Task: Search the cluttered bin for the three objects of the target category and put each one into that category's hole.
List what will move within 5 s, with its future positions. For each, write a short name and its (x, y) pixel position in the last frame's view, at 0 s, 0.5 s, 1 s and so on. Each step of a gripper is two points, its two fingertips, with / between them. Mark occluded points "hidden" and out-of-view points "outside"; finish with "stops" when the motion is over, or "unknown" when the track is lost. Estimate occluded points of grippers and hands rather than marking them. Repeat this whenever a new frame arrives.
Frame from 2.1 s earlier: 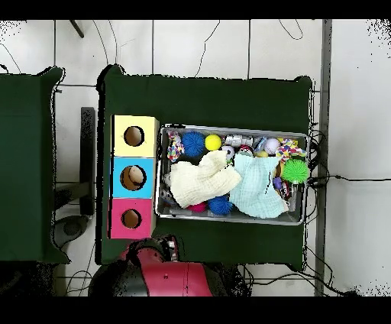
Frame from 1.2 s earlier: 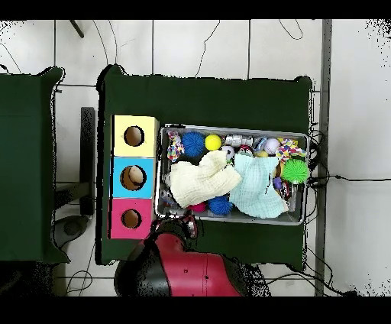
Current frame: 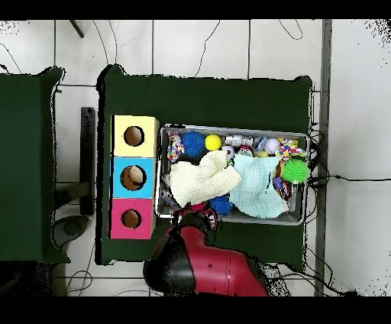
gripper: (198, 202)/(212, 201) (200, 184)/(213, 183) (202, 182)/(215, 181) (198, 187)/(210, 186) (193, 182)/(205, 180) (191, 178)/(204, 177) (191, 185)/(203, 184) (191, 190)/(202, 189) (193, 189)/(204, 188) (193, 187)/(205, 185) (195, 186)/(203, 185)

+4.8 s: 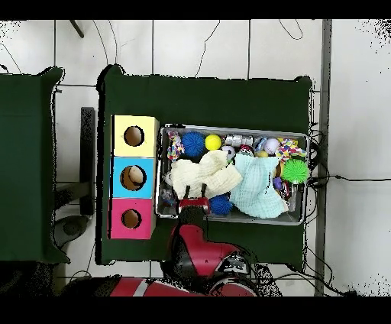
cream cloth: (205, 178) (205, 177) (205, 177) (207, 176) (202, 180) (180, 191) (162, 202) (168, 202) (173, 204) (178, 205) (183, 207)
gripper: (194, 186)/(205, 185) (200, 187)/(200, 187) (200, 186)/(200, 186) (202, 179)/(202, 179) (195, 188)/(195, 188) (180, 201)/(180, 201) (165, 212)/(165, 212) (170, 214)/(170, 214) (174, 217)/(174, 217) (185, 222)/(185, 222) (188, 231)/(188, 231)

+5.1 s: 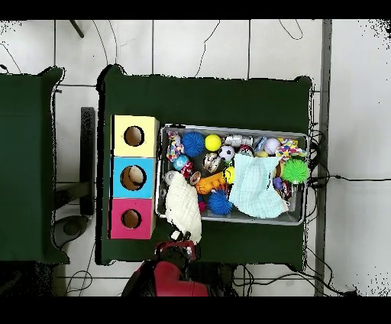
gripper: (189, 233)/(189, 233) (189, 237)/(189, 237) (182, 239)/(193, 237) (182, 240)/(193, 238) (186, 240)/(198, 239) (202, 237)/(214, 237) (220, 236)/(233, 237) (229, 235)/(242, 236) (233, 231)/(246, 232) (235, 223)/(248, 224) (242, 217)/(255, 218)

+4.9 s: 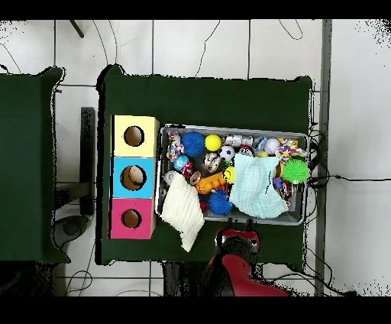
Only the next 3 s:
gripper: (239, 219)/(252, 220) (250, 206)/(264, 208) (255, 196)/(269, 197) (249, 195)/(261, 195) (244, 198)/(256, 198) (245, 194)/(257, 194) (245, 187)/(258, 187)

